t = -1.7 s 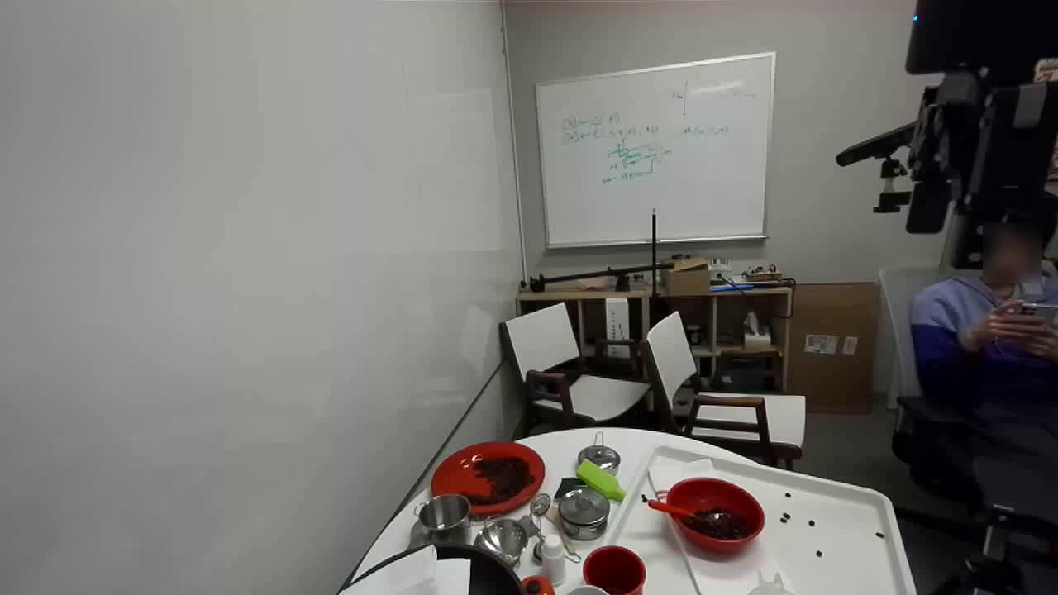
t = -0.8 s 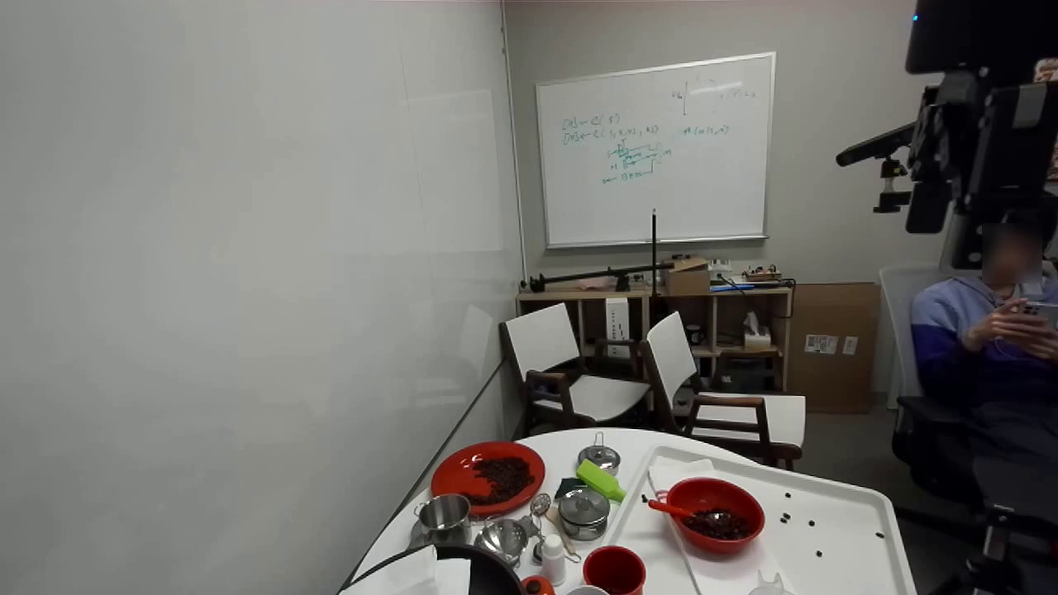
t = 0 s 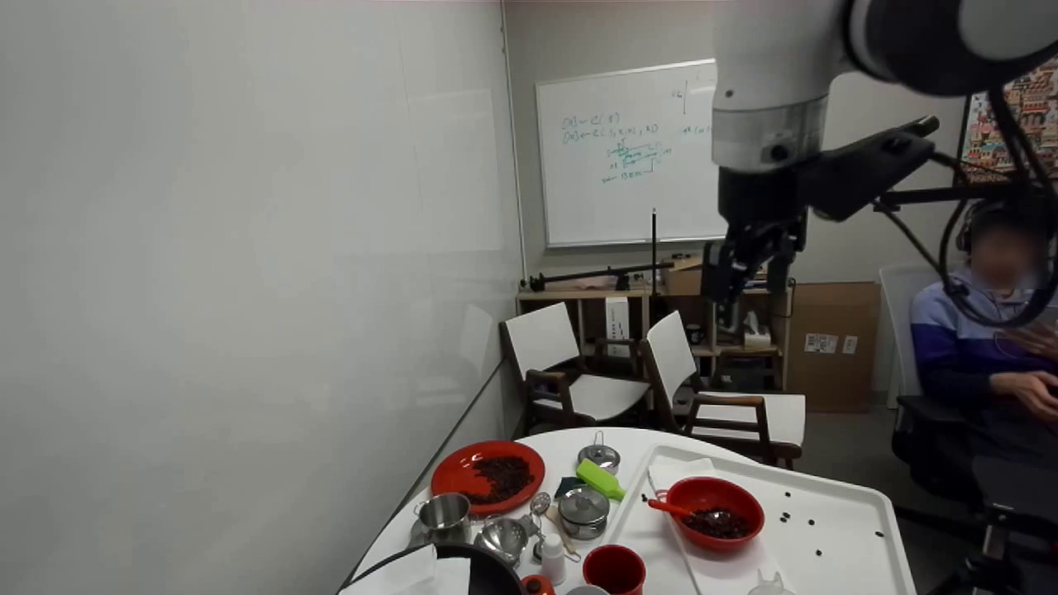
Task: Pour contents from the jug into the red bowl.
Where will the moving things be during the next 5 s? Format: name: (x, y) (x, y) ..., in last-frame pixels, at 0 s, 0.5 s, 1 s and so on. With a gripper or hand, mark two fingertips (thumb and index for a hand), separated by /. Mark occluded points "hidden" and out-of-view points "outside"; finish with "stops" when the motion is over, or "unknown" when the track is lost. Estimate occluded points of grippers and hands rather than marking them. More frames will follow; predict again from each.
human hand on the left: (1055, 382)/(1056, 408) (1055, 407)/(1055, 435) (1053, 418)/(1055, 438) (1052, 428)/(1056, 441) (1051, 430)/(1056, 441) (1051, 430)/(1056, 441) (1051, 430)/(1056, 441) (1051, 430)/(1056, 441) (1051, 430)/(1056, 441) (1045, 409)/(1053, 421) (1031, 365)/(1046, 378)
gripper: (775, 293)/(729, 327) (753, 367)/(705, 401) (820, 433)/(762, 470) (831, 437)/(772, 474) (833, 511)/(768, 534) (838, 547)/(779, 563) (835, 547)/(776, 562) (834, 544)/(775, 552) (806, 527)/(749, 537) (806, 546)/(746, 560) (812, 565)/(750, 581)

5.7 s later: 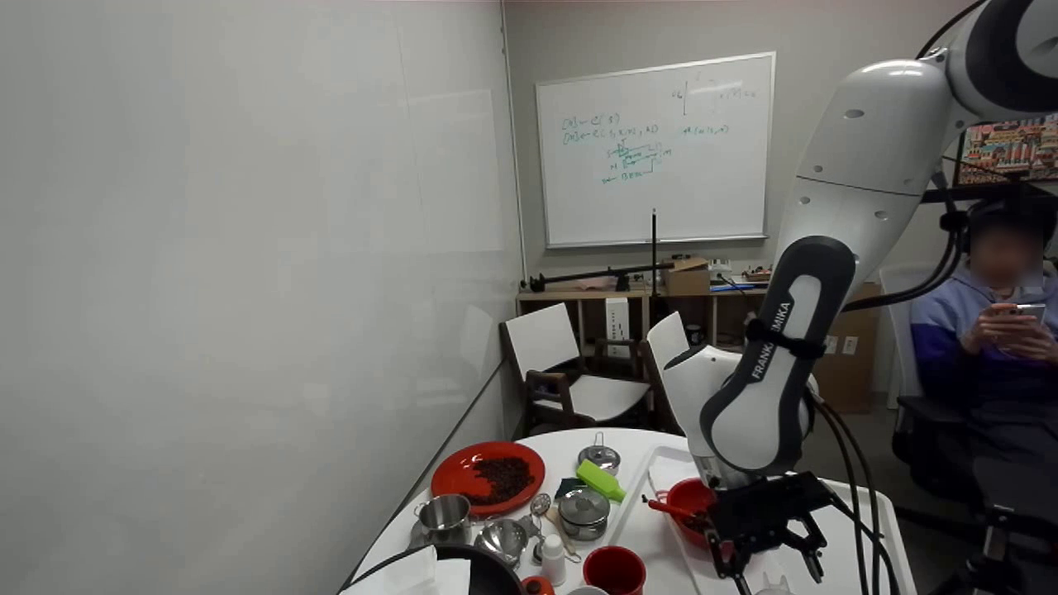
clear plastic measuring jug: (770, 592) (664, 578) (558, 563) (515, 544) (724, 504) (743, 468) (746, 458) (740, 456) (743, 452) (740, 439) (737, 424)
human hand on the left: (1013, 306)/(1037, 321) (919, 306)/(942, 322) (824, 306)/(848, 323) (789, 305)/(812, 323) (988, 303)/(1011, 321) (1019, 300)/(1040, 321) stops
human hand on the right: (1046, 311)/(1013, 332) (951, 311)/(917, 333) (856, 312)/(821, 333) (821, 312)/(785, 334) (1023, 311)/(988, 334) (1051, 311)/(1018, 334) stops
gripper: (813, 578)/outside outside outside (785, 538)/(769, 546) (743, 466)/(730, 477) (738, 429)/(725, 437) (745, 425)/(733, 431) (741, 425)/(728, 429) (747, 418)/(736, 419) (742, 410)/(732, 409) (739, 396)/(730, 393)

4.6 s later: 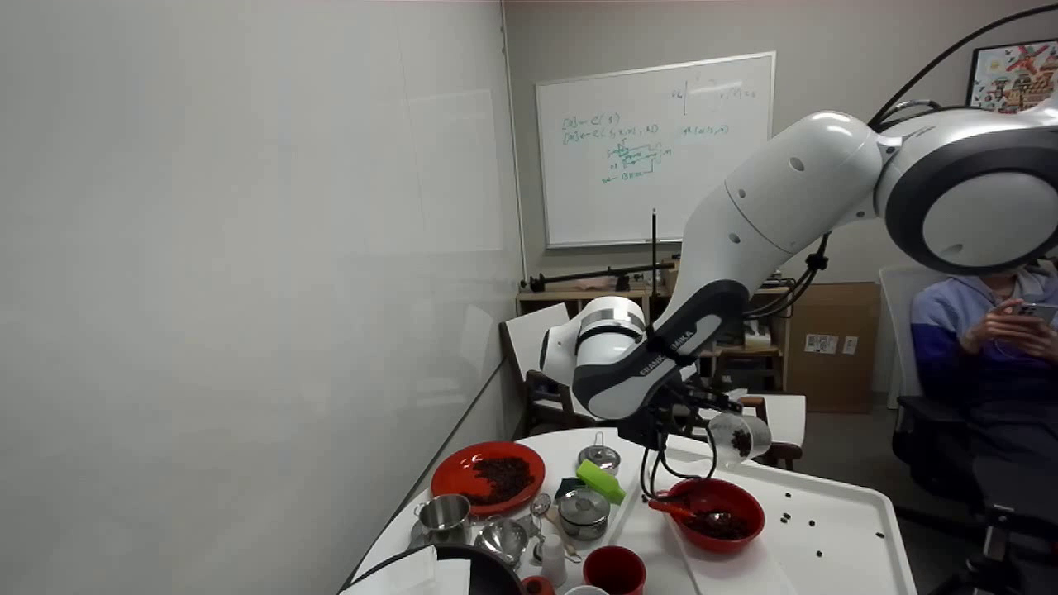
clear plastic measuring jug: (739, 436) (737, 422) (736, 415) (734, 408) (736, 403) (740, 402) (737, 425) (735, 460) (732, 487) (715, 472) (680, 475)
gripper: (741, 407)/(731, 405) (739, 395)/(730, 391) (735, 392)/(727, 387) (731, 388)/(722, 382) (732, 384)/(723, 377) (735, 381)/(726, 375) (729, 401)/(720, 397) (730, 432)/(721, 431) (728, 454)/(719, 457) (712, 433)/(703, 438) (673, 431)/(662, 439)

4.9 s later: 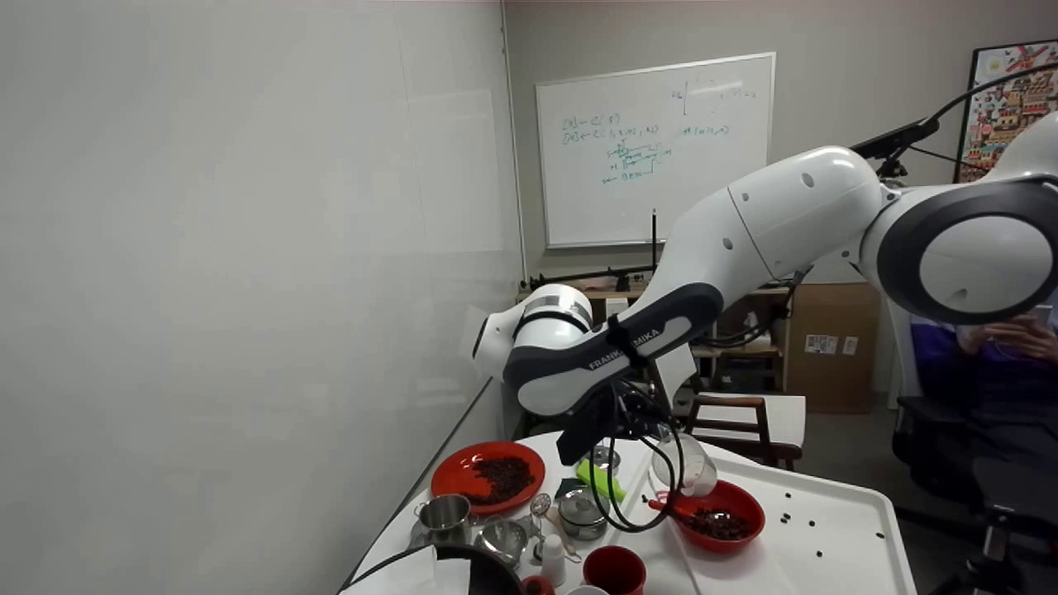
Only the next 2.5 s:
clear plastic measuring jug: (684, 466) (669, 499) (698, 547) (738, 572) (744, 584) (747, 592)
gripper: (682, 426)/(671, 433) (659, 459)/(648, 468) (684, 504)/(674, 516) (728, 535)/(716, 547) (752, 552)/(740, 565) (756, 573)/(744, 586)

